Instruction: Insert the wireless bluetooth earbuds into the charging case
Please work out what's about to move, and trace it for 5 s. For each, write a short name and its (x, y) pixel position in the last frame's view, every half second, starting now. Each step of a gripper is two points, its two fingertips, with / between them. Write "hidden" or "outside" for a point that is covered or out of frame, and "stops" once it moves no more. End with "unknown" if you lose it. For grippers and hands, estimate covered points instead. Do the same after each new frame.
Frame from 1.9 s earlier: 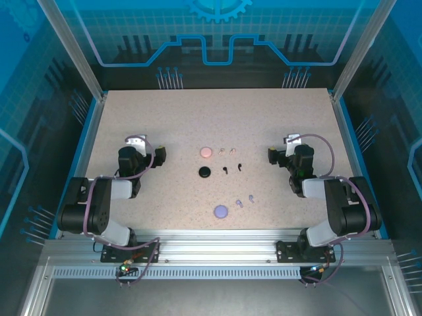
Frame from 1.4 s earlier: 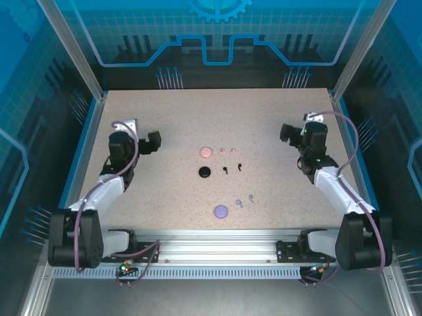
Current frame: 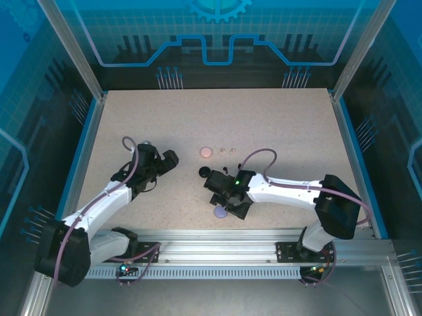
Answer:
purple charging case: (221, 211) (221, 211) (221, 211) (220, 211) (217, 209) (214, 196) (213, 177) (211, 159) stops
robot's left gripper: (154, 168)/(173, 157) (153, 165)/(171, 154) (153, 165)/(171, 153) (154, 165)/(172, 153) (156, 165)/(172, 152) (168, 162)/(181, 151) (190, 165)/(201, 160) (201, 164)/(208, 162) (205, 160)/(211, 158) (208, 159)/(212, 158) (209, 158)/(211, 157)
robot's right gripper: (219, 202)/(237, 212) (212, 202)/(230, 211) (213, 206)/(230, 213) (214, 208)/(229, 213) (214, 208)/(224, 211) (214, 178)/(224, 183) (214, 155)/(221, 162) (209, 154)/(216, 161) (207, 153)/(214, 160) stops

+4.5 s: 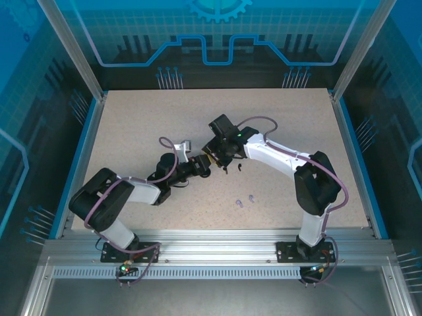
purple charging case: (209, 157) (209, 157) (216, 154) (215, 157) (216, 158) (216, 156) (217, 155) (216, 154) (216, 154) (216, 154) (218, 150)
robot's left gripper: (208, 159)/(212, 158) (209, 158)/(211, 157) (214, 156)/(216, 156) (215, 159)/(216, 160) (215, 159)/(216, 160) (215, 157)/(217, 158) stops
robot's right gripper: (207, 153)/(213, 160) (206, 151)/(214, 160) (227, 135)/(242, 146) (227, 154)/(238, 154) (220, 156)/(230, 156) (225, 159)/(235, 160) (225, 156)/(233, 156) (221, 159)/(228, 159) (222, 156)/(228, 157) (221, 156)/(226, 156) (221, 155)/(222, 155)

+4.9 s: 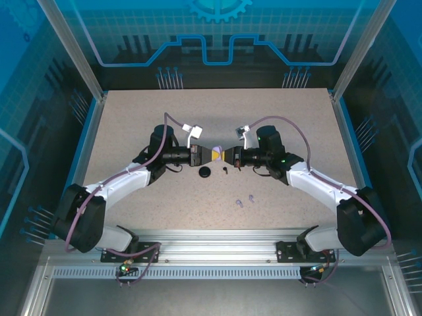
purple charging case: (217, 153) (220, 139) (226, 143) (226, 145) (222, 146) (220, 146) (220, 146) (218, 147) (207, 145) (200, 139) (192, 137)
robot's left gripper: (216, 155)/(218, 155) (211, 154)/(221, 157) (206, 148)/(217, 153) (212, 151)/(219, 153) (216, 148)/(220, 149) (218, 148)/(221, 148) (219, 149)/(220, 149) (218, 150)/(219, 150) (207, 145)/(209, 146) (203, 142)/(206, 144) (192, 137)/(195, 139)
robot's right gripper: (221, 155)/(222, 155) (226, 140)/(226, 140) (234, 141)/(235, 141) (231, 144)/(231, 144) (225, 145)/(225, 145) (224, 143)/(224, 142) (224, 143)/(224, 143) (222, 143)/(227, 138) (233, 139)/(245, 133) (234, 171)/(247, 168) (233, 199)/(245, 195)

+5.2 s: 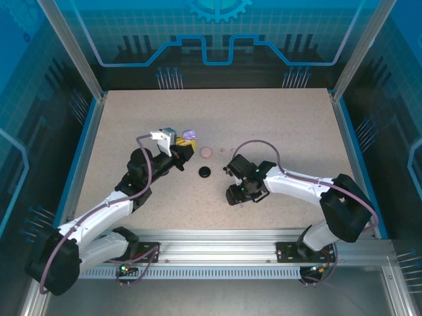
purple charging case: (189, 137) (189, 144) (190, 145) (190, 145) (191, 145) (194, 141) (203, 129) (206, 126) stops
purple earbud A: (239, 203) hidden hidden hidden hidden hidden hidden hidden (208, 125) stops
robot's left gripper: (191, 139)/(194, 141) (191, 147)/(194, 149) (192, 148)/(194, 150) (192, 148)/(195, 150) (193, 148)/(195, 150) (195, 146)/(197, 148) (203, 130)/(206, 133) (207, 126)/(211, 129) stops
robot's right gripper: (232, 200)/(243, 196) (231, 202)/(242, 199) (233, 203)/(243, 199) (234, 205)/(242, 201) (236, 203)/(239, 202) (235, 190)/(237, 190) (235, 126)/(237, 125) (213, 115)/(215, 114) (211, 121)/(213, 120) stops

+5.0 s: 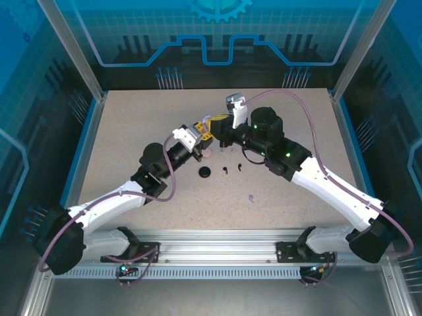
purple earbud B: (251, 198) (251, 198) (251, 198) (251, 198) (251, 198) (251, 198) (251, 198) (251, 198) hidden hidden (228, 106)
robot's right gripper: (210, 120)/(211, 120) (209, 125)/(211, 123) (207, 116)/(222, 109) (243, 140)/(260, 142) (245, 186)/(259, 186) (245, 193)/(255, 193) (246, 196)/(254, 196) (248, 196)/(252, 196) (249, 193)/(252, 193) (243, 137)/(246, 138) (229, 98)/(231, 99)

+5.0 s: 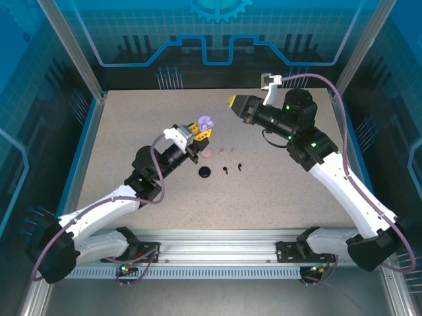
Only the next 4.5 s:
purple charging case: (205, 123) (206, 121) (206, 121) (206, 121) (206, 122) (207, 122) (208, 124) (213, 132) (216, 139) (216, 140)
purple earbud A: (204, 126) (204, 124) (204, 124) (204, 124) (205, 125) (206, 126) (206, 127) (211, 135) (214, 140) hidden
purple earbud B: (229, 105) (213, 115) (211, 119) (211, 120) (210, 122) (210, 123) (212, 124) (217, 133) (220, 138) hidden
robot's left gripper: (206, 126)/(210, 129) (207, 123)/(210, 126) (207, 123)/(210, 126) (207, 123)/(211, 126) (208, 123)/(211, 126) (208, 124)/(211, 127) (209, 126)/(212, 129) (214, 134)/(217, 138) (218, 140)/(220, 143) (218, 140)/(221, 143)
robot's right gripper: (230, 98)/(233, 99) (215, 107)/(217, 107) (213, 112)/(215, 112) (213, 113)/(215, 113) (211, 116)/(213, 116) (210, 119)/(217, 118) (222, 105)/(234, 105) (215, 108)/(218, 108) (210, 124)/(211, 124) (229, 133)/(234, 133)

